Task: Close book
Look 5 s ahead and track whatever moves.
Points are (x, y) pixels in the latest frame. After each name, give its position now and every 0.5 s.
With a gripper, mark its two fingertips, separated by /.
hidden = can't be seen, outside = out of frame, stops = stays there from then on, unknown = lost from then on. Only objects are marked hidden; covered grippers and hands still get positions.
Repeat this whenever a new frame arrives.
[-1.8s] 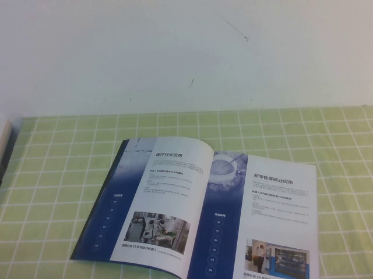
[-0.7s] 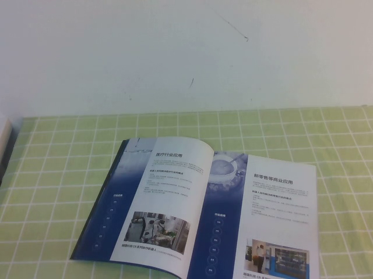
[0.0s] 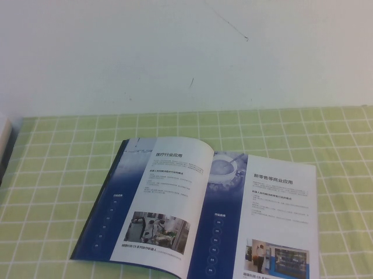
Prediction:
blue and white book: (199, 212) (199, 212) (199, 212) (199, 212) (199, 212) (199, 211) (199, 211) (199, 211) (199, 211) (215, 210) (240, 207)
left gripper: outside outside (92, 204)/(91, 210) (96, 196)/(94, 200) (90, 196)/(87, 199) (93, 197)/(89, 199) (98, 199)/(94, 201) (101, 200)/(96, 202) (97, 198)/(93, 199) (127, 205)/(123, 207) (189, 182)/(186, 187)
right gripper: outside outside (316, 244)/(321, 252) (301, 256)/(305, 263) (300, 258)/(304, 264) (300, 258)/(304, 264) (300, 258)/(304, 264) (300, 258)/(304, 264) (300, 258)/(304, 264) (300, 258)/(304, 264) (304, 248)/(308, 254)

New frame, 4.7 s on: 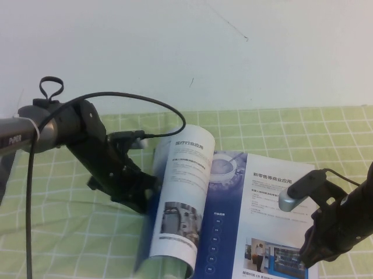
blue and white book: (226, 210) (249, 206) (253, 214) stops
left gripper: (147, 210)/(143, 213) (217, 163)/(215, 170) (102, 121)/(98, 133) (76, 167)/(73, 177) (50, 213)/(47, 222) (29, 250)/(27, 257) outside outside outside outside outside
right gripper: (300, 258)/(304, 264) (306, 242)/(311, 248) outside outside outside outside outside outside outside outside outside

